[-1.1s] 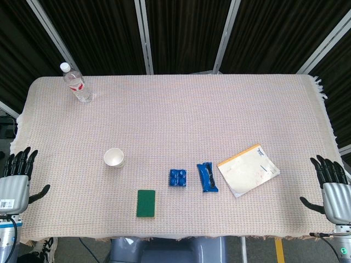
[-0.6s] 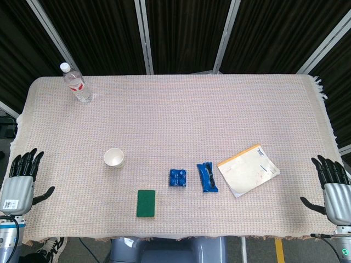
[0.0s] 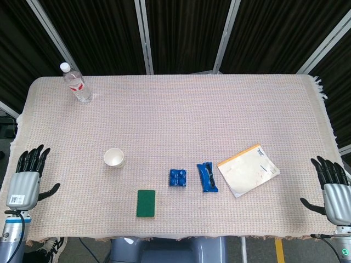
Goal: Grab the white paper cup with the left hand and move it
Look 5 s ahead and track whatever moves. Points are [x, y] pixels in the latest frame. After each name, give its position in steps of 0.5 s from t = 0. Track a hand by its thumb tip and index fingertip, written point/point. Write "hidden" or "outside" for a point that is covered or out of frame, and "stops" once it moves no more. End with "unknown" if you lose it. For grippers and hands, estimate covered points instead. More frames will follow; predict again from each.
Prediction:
white paper cup: [115, 158] [115, 158] [115, 158] [118, 157] [122, 156] [119, 157] [105, 160] [106, 160] [110, 160] [129, 155] [138, 163]
left robot hand: [59, 184]/[49, 148] [84, 168]/[82, 137] [105, 167]/[107, 140] [115, 166]/[116, 145] [122, 164]/[121, 147] [120, 164]/[117, 146] [107, 168]/[106, 147] [110, 167]/[110, 147] [116, 167]/[114, 152] [135, 162]/[133, 147] [144, 170]/[143, 156]

